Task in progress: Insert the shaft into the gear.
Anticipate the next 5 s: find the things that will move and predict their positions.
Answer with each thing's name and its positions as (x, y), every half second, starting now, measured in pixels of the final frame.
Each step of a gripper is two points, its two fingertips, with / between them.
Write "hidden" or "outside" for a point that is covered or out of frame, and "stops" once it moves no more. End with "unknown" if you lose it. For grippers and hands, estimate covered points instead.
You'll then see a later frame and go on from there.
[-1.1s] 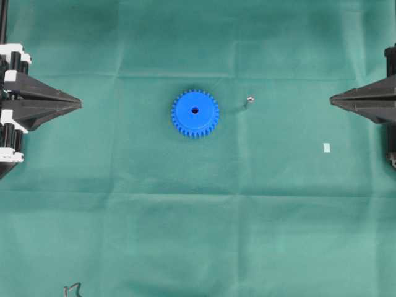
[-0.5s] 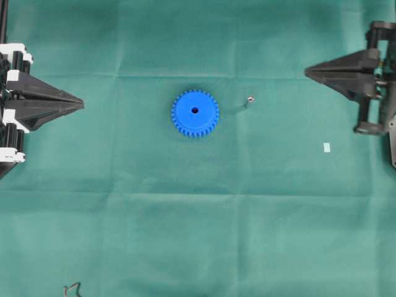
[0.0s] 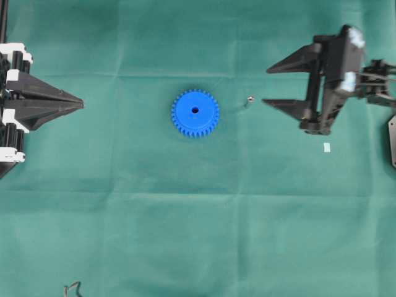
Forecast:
small metal shaft: (250, 100) (250, 100) (250, 98) (249, 99) (230, 97) (212, 96) (204, 99) (200, 103) (195, 108) stops
robot's right gripper: (259, 103)/(266, 66) (240, 107)/(249, 79) (241, 99)/(244, 89) (241, 99)/(243, 92) (241, 89)/(243, 82) (217, 94)/(219, 86) (186, 101)/(187, 93) (182, 102)/(183, 94) (184, 108)/(186, 101) (185, 110)/(186, 103) (182, 122)/(192, 88)

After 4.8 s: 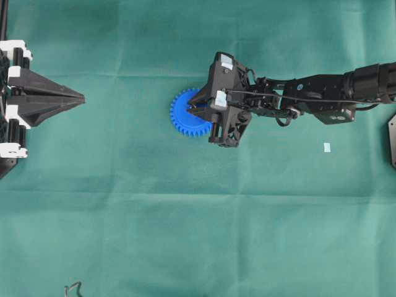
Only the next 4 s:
robot's right gripper: (185, 113)/(188, 101) (182, 123)/(192, 88) (184, 113)/(193, 72) (195, 108)/(203, 65) (261, 105)/(266, 58) (308, 107)/(312, 59) stops

